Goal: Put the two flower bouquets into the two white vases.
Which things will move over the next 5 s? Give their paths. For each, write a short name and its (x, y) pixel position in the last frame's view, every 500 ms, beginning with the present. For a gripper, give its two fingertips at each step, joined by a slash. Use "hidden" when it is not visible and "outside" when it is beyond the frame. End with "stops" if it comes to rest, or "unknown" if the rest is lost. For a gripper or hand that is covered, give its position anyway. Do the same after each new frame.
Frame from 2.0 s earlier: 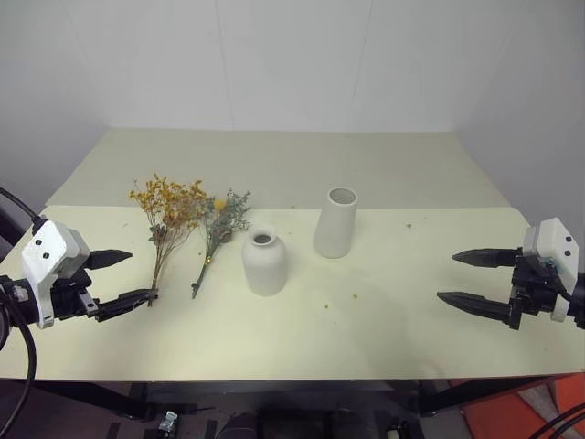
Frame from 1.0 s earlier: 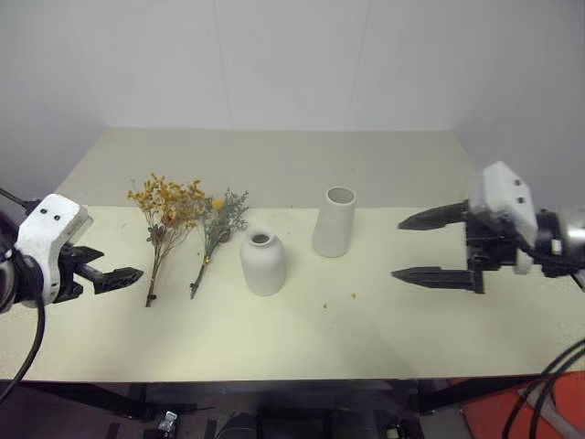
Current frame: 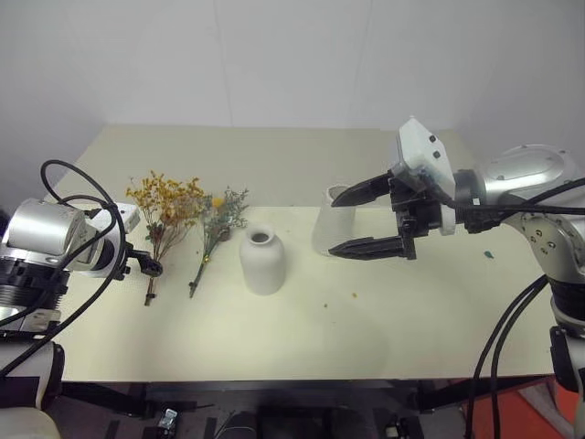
yellow dried flower bouquet: (165, 230) (165, 230) (167, 229) (171, 223) (199, 186) (242, 127) (286, 67) (322, 42) (336, 43) (364, 67) (366, 100)
left gripper: (129, 249)/(162, 272) (138, 255)/(156, 270) (146, 260)/(152, 265) (148, 254)/(153, 260) (175, 226)/(180, 231) (220, 181)/(225, 185) (265, 135)/(270, 138) (310, 114)/(315, 117) (332, 118)/(337, 120) (351, 140)/(355, 142) (348, 148)/(355, 154)
right gripper: (331, 205)/(328, 252) (332, 203)/(328, 251) (334, 203)/(328, 250) (335, 204)/(330, 250) (345, 201)/(336, 246) (358, 196)/(344, 239) (372, 190)/(352, 232) (403, 192)/(376, 230) (412, 197)/(379, 232) (419, 197)/(382, 231) (423, 196)/(385, 229)

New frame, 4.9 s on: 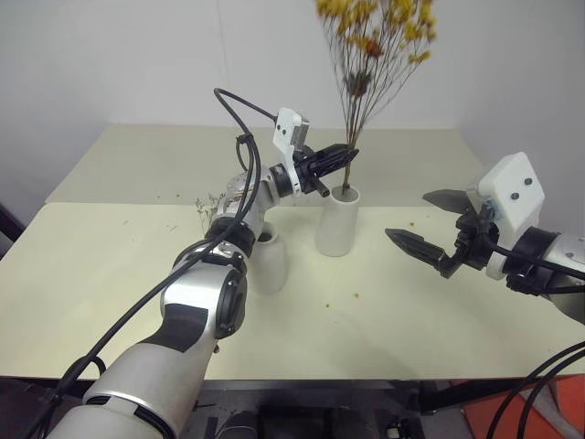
yellow dried flower bouquet: (367, 88) (361, 148) (357, 160) stops
green bouquet with pine cone: (218, 234) (218, 234) (218, 234) (218, 234) (218, 234) (218, 234) (218, 234) (218, 234) (218, 234) (219, 232) (210, 176)
left gripper: (352, 145)/(358, 150) (330, 157)/(342, 172) (314, 154)/(326, 171) (260, 132)/(276, 149) (198, 171)/(217, 187) (177, 224)/(194, 245) (183, 229)/(203, 254) (192, 239)/(213, 265) (196, 246)/(210, 262) (199, 250)/(205, 256) (201, 210)/(206, 213)
right gripper: (422, 196)/(385, 230) (425, 195)/(387, 227) (424, 194)/(388, 225) (408, 193)/(376, 228) (347, 209)/(327, 253) (334, 216)/(320, 262) (331, 207)/(319, 253) (323, 206)/(312, 251) (321, 205)/(309, 248) (321, 203)/(308, 246) (325, 202)/(312, 245)

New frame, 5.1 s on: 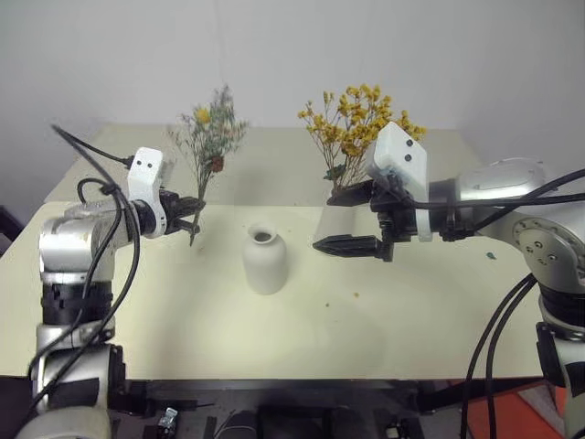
green bouquet with pine cone: (207, 162) (207, 78) (243, 82) (268, 103) (275, 119) (322, 155) (330, 181) (331, 182) (327, 180) (324, 179) (310, 179)
left gripper: (201, 200)/(206, 203) (225, 142)/(230, 145) (258, 150)/(263, 153) (271, 172)/(276, 179) (271, 189)/(275, 200) (253, 183)/(257, 213) (261, 185)/(264, 220) (281, 190)/(286, 226) (294, 196)/(298, 230) (293, 204)/(298, 223) (285, 214)/(288, 219)
right gripper: (326, 202)/(313, 245) (326, 197)/(308, 239) (342, 188)/(316, 230) (347, 187)/(320, 228) (349, 187)/(323, 228) (351, 187)/(324, 228) (350, 187)/(322, 230) (348, 187)/(317, 230) (352, 188)/(321, 230) (355, 187)/(324, 229) (353, 188)/(326, 230)

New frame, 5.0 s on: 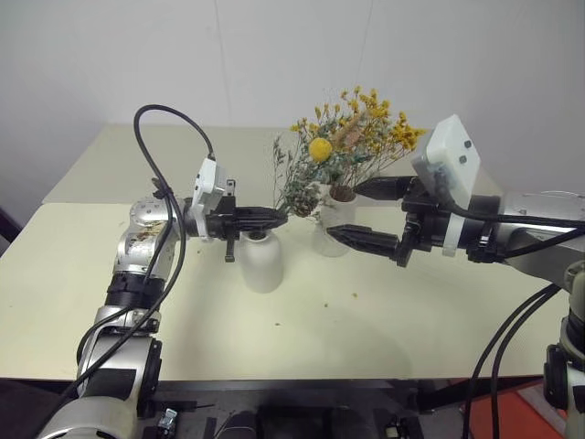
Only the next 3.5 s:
yellow dried flower bouquet: (355, 161) (343, 162) stops
green bouquet with pine cone: (310, 179) (271, 145) (243, 138) (234, 144) (246, 168) (260, 201) stops
round-shouldered white vase: (261, 257) (249, 255) (244, 253) (247, 254) (257, 258) stops
left gripper: (285, 214)/(288, 219) (263, 190)/(267, 194) (248, 185)/(250, 189) (241, 185)/(248, 191) (235, 174)/(253, 194) (225, 164)/(246, 200) (181, 171)/(199, 206) (166, 178)/(181, 223)
right gripper: (353, 188)/(326, 230) (355, 189)/(328, 230) (355, 190)/(328, 231) (356, 191)/(329, 231) (357, 191)/(331, 231) (357, 194)/(332, 234) (366, 207)/(342, 249) (407, 225)/(387, 275)

